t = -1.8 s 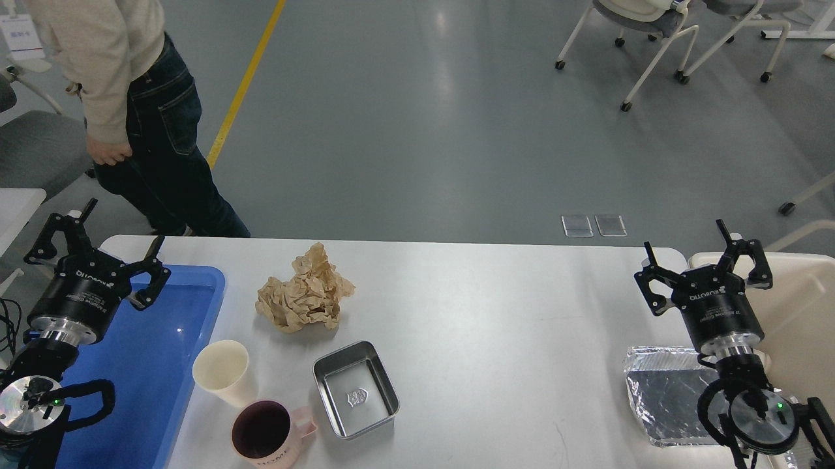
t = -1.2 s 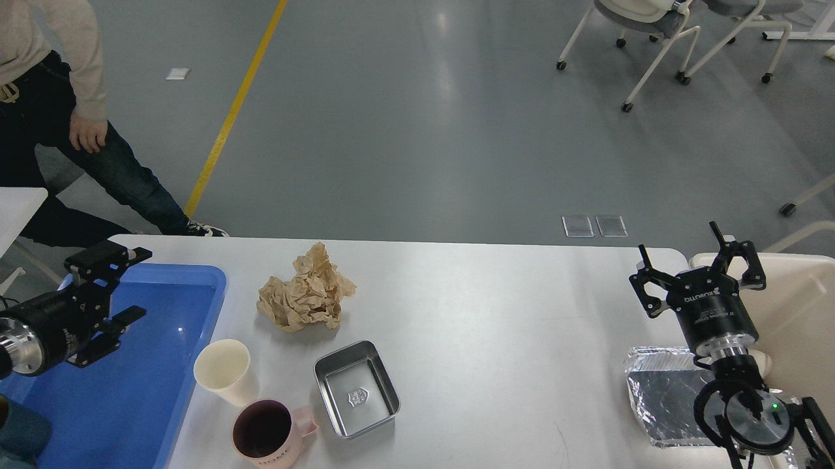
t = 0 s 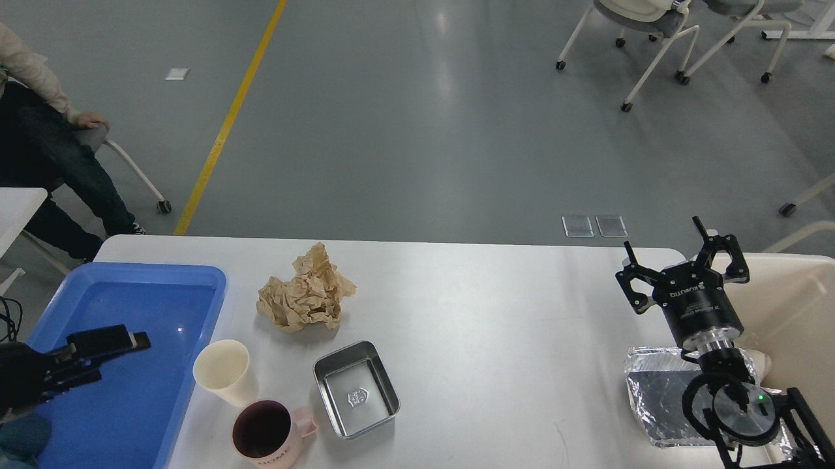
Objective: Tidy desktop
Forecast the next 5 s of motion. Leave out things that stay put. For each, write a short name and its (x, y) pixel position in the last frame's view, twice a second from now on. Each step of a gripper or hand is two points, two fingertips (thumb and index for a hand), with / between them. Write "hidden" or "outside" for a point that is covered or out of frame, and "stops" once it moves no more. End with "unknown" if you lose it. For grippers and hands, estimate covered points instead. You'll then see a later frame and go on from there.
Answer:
pink mug: (271, 435) (271, 435) (272, 436) (282, 449) (273, 416) (271, 292) (127, 260) (98, 358) (87, 398) (102, 406) (90, 409)
person's hand: (95, 125)/(108, 125) (96, 126)/(111, 126) (93, 125)/(108, 125) (26, 132)/(56, 136) (25, 136)/(57, 137) (25, 137)/(59, 137) outside outside outside outside outside
robot's left gripper: (146, 337)/(99, 368) (254, 412)/(211, 416) (258, 431)/(229, 428) (252, 433)/(252, 433) (245, 395)/(245, 395) (252, 262)/(251, 262) (86, 240)/(84, 239) (46, 352)/(42, 352) (71, 386)/(27, 388) (83, 353)/(25, 354) (87, 307)/(28, 302)

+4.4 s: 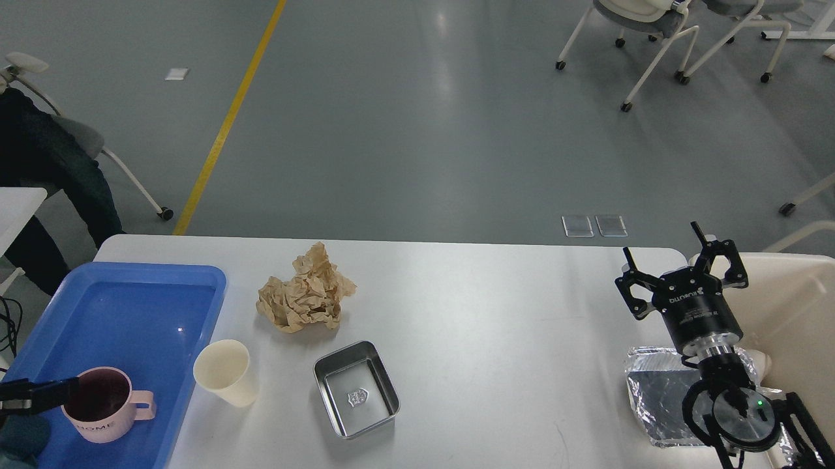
small steel tray: (356, 390) (356, 390) (356, 390) (356, 390) (356, 390) (356, 390) (364, 382) (402, 345) (425, 317) stops
robot's left gripper: (78, 372)/(18, 374) (88, 312)/(29, 309) (143, 269)/(91, 270) (295, 285)/(252, 273) (335, 341)/(300, 311) (351, 361)/(331, 339) (334, 345)/(334, 345) (371, 319)/(371, 319) (387, 227)/(387, 227) (390, 216)/(348, 186) (142, 170)/(80, 157)
robot's right gripper: (689, 218)/(628, 242) (685, 216)/(625, 241) (683, 217)/(623, 242) (690, 217)/(629, 242) (699, 219)/(637, 242) (714, 222)/(651, 244) (716, 221)/(652, 244) (720, 221)/(656, 242) (718, 211)/(653, 234) (719, 213)/(653, 236) (702, 215)/(639, 239)

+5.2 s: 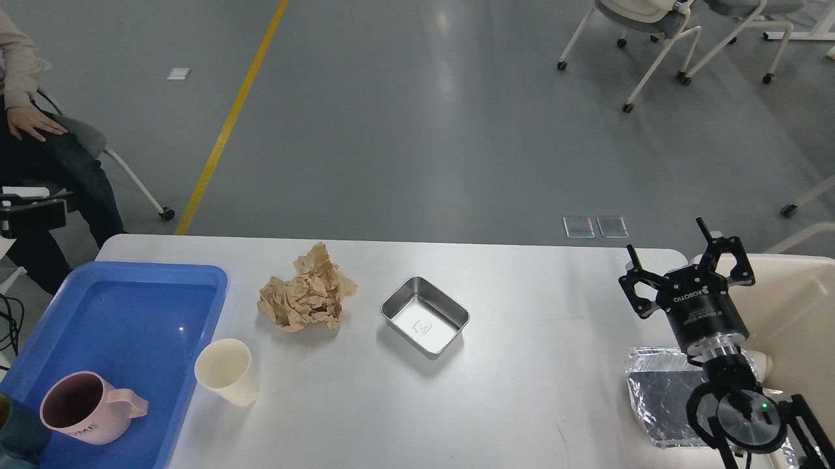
small steel tray: (425, 317) (425, 317) (425, 317) (425, 317) (425, 317) (425, 317) (425, 317) (419, 318) (425, 302) (481, 165) (364, 132)
robot's left gripper: (77, 193)/(7, 183) (128, 237)/(71, 227) (307, 198)/(260, 187) (390, 267)/(348, 247) (410, 296)/(369, 280) (396, 307)/(362, 290) (388, 302)/(371, 293) (378, 303)/(378, 303) (388, 289)/(388, 289) (443, 162)/(443, 162) (341, 106)/(341, 106)
robot's right gripper: (695, 214)/(633, 239) (691, 217)/(629, 242) (702, 220)/(639, 244) (719, 225)/(655, 248) stops

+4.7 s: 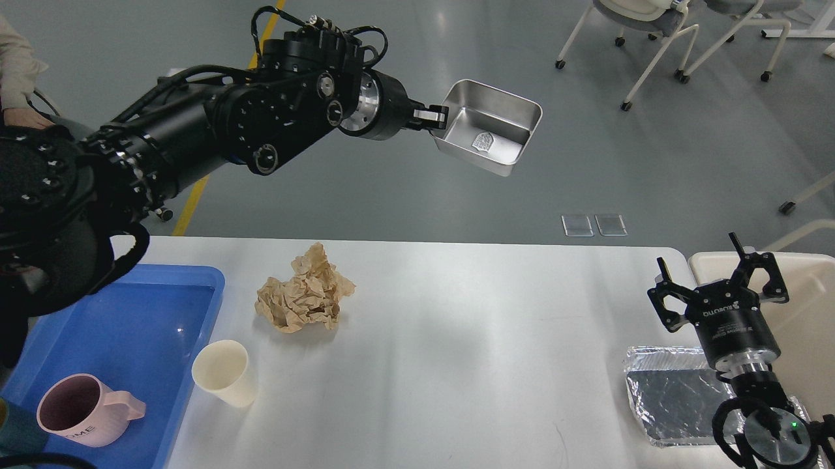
small steel tray: (488, 126) (251, 138) (131, 200) (86, 272) (105, 308) (107, 322) stops
robot's left gripper: (427, 113)/(427, 113) (220, 121)/(220, 121) (33, 224)/(33, 224) (33, 287)/(33, 287) (77, 297)/(20, 316) (86, 147)/(79, 196) (116, 191)/(165, 233) (61, 224)/(127, 255) (66, 235)/(129, 265) (71, 247)/(132, 277) (77, 253)/(136, 283)
robot's right gripper: (728, 229)/(663, 252) (717, 225)/(653, 249) (710, 226)/(648, 252) (710, 231)/(648, 257) (712, 233)/(650, 258) (710, 231)/(649, 258) (674, 234)/(626, 271) (687, 212)/(649, 255) (665, 274)/(700, 293) (739, 362)/(794, 350) (775, 387)/(834, 373)

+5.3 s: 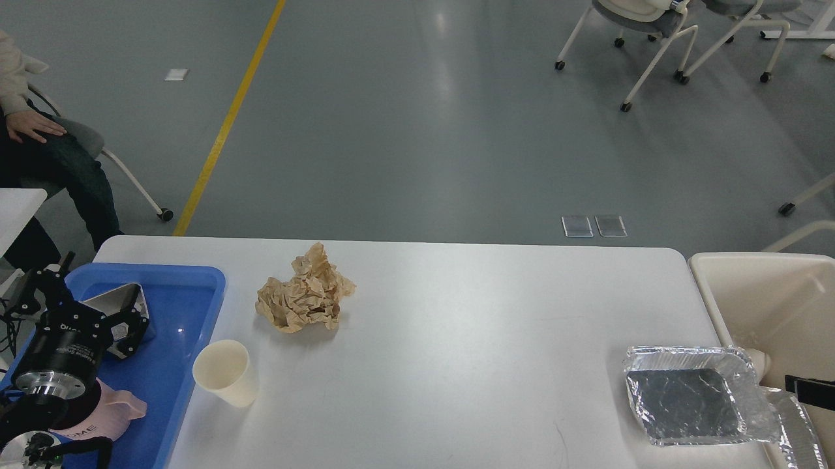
aluminium foil tray: (701, 396) (701, 396) (701, 396) (700, 394) (708, 375) (735, 334) (800, 244) (686, 237) (587, 252) (540, 249) (520, 245)
person's hand: (20, 141)/(44, 142) (21, 142)/(46, 142) (22, 139)/(47, 139) (22, 139)/(47, 139) (22, 139)/(47, 139) outside outside outside outside outside (38, 77)/(54, 76)
robot's left gripper: (76, 255)/(135, 285) (90, 257)/(146, 288) (91, 259)/(148, 290) (92, 264)/(148, 295) (91, 265)/(147, 296) (88, 264)/(143, 296) (86, 265)/(142, 296) (76, 271)/(132, 303) (75, 274)/(128, 308) (93, 280)/(141, 316) (79, 244)/(104, 296)
robot's right gripper: (779, 377)/outside (716, 381)/(767, 387) (719, 391)/(770, 394) (744, 407)/(744, 407) (734, 404)/(734, 404) (781, 358)/(781, 358) (830, 276)/(830, 276) (726, 267)/(726, 267) (626, 269)/(626, 269) (560, 258)/(560, 258) (567, 260)/(567, 260)

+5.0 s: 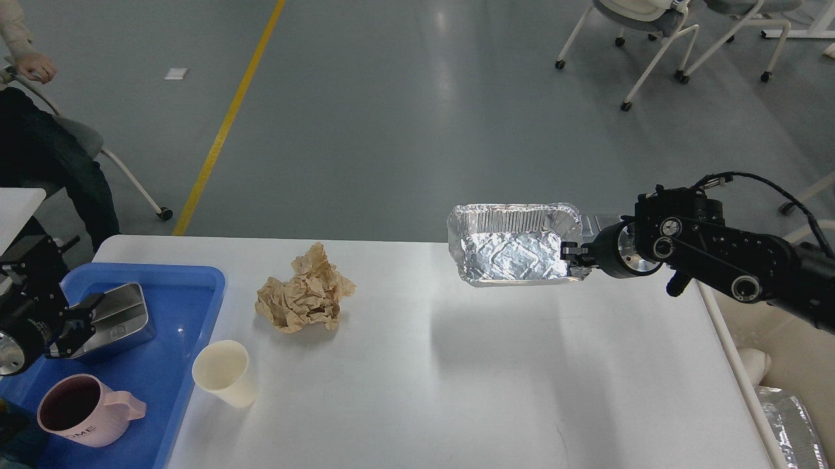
aluminium foil tray: (518, 245) (523, 245) (531, 249) (526, 251) (527, 252) (531, 252) (535, 253) (533, 253) (525, 254) (515, 252) (509, 250)
white paper cup: (227, 373) (227, 373) (227, 373) (227, 373) (227, 373) (227, 373) (227, 373) (226, 373) (218, 340) (208, 231) (217, 135)
person's hand: (38, 77)/(54, 76) (12, 81)/(26, 78) outside (5, 102)/(18, 91) (7, 109)/(22, 98) (11, 124)/(29, 111) (14, 138)/(35, 124) (14, 139)/(34, 126) (14, 139)/(34, 126) (13, 138)/(33, 126) outside
robot's left gripper: (75, 238)/(97, 290) (59, 270)/(23, 315) (58, 269)/outside (79, 272)/(22, 294) (76, 261)/(21, 281) (229, 315)/(182, 310) (230, 353)/(187, 343) (212, 359)/(192, 354) (213, 348)/(209, 347) (178, 211)/(173, 211) (272, 89)/(267, 89)
robot's right gripper: (568, 260)/(568, 260) (573, 259)/(573, 259) (584, 264)/(584, 264) (577, 267)/(577, 267) (574, 268)/(574, 268) (580, 268)/(580, 268) (583, 270)/(583, 270) (584, 269)/(584, 269) (576, 272)/(576, 272) (562, 272)/(562, 272) (557, 270)/(557, 270)

